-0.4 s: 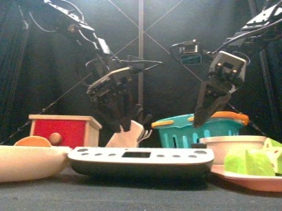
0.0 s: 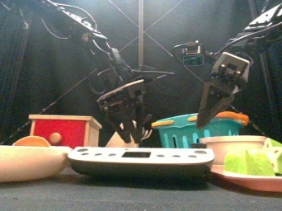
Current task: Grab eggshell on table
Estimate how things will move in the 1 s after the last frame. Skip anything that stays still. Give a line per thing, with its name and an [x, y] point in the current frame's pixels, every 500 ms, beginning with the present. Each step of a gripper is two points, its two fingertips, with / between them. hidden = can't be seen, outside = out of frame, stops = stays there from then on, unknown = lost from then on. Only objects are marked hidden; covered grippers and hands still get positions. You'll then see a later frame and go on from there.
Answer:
left gripper: [128, 142]/[137, 142] [126, 152]/[136, 152] [133, 147]/[140, 146]

